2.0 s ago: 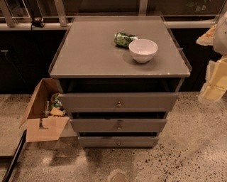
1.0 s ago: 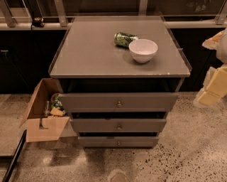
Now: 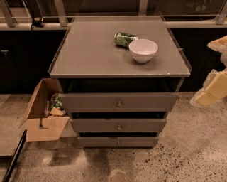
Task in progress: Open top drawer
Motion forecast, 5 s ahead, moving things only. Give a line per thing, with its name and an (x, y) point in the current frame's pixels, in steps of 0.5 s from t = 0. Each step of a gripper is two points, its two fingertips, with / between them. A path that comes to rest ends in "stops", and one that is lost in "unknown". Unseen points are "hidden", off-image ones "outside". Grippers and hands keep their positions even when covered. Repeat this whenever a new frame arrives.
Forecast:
robot gripper: (208, 45)/(192, 103) (194, 46)/(183, 101) (178, 49)/(176, 101) (177, 51)/(174, 102) (174, 57)/(167, 106) (170, 64)/(162, 103) (164, 75)/(160, 90) (162, 81)/(162, 84) (157, 90)/(156, 92) (151, 96)/(151, 99) (149, 93)/(148, 95)

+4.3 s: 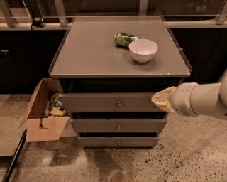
robot gripper: (152, 97)/(152, 100) (150, 94)/(149, 97) (147, 91)/(147, 93) (143, 88)/(143, 90) (141, 87)/(140, 89) (140, 87)/(140, 89) (139, 88)/(139, 90) (139, 88)/(139, 90) (139, 87)/(138, 90) (138, 88)/(138, 90) (136, 89)/(136, 91)

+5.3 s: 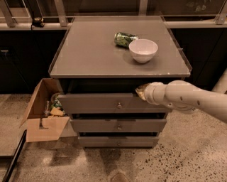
robot gripper: (136, 89)/(136, 91) (137, 89)/(136, 91) (138, 91)/(138, 93) (138, 91)/(138, 94) (138, 92)/(137, 95) (138, 93)/(137, 95) (138, 94)/(137, 96) (137, 92)/(137, 94) (136, 90)/(135, 92) stops

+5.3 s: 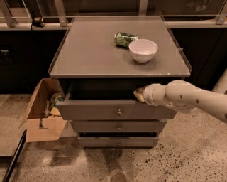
grey top drawer: (119, 101) (119, 103) (119, 107) (119, 108) (119, 109) (119, 112) (119, 115) (119, 118) (119, 119) (119, 121) (119, 122)
robot gripper: (134, 91)/(134, 93) (135, 93)/(134, 95) (135, 99)/(135, 101) (135, 100)/(134, 102) (134, 102)/(133, 105) (134, 107)/(134, 109) (134, 111)/(134, 113) (135, 112)/(135, 114) (135, 114)/(135, 116) (135, 116)/(135, 118) (140, 114)/(133, 124)

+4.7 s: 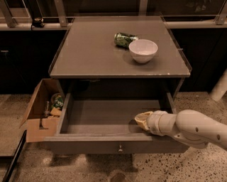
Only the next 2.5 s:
grey top drawer: (119, 121) (119, 123) (119, 124) (119, 125) stops
robot gripper: (135, 117)/(135, 119) (143, 112)/(131, 127) (150, 107)/(128, 135) (150, 105)/(127, 134) (150, 104)/(126, 134) (150, 103)/(126, 133)

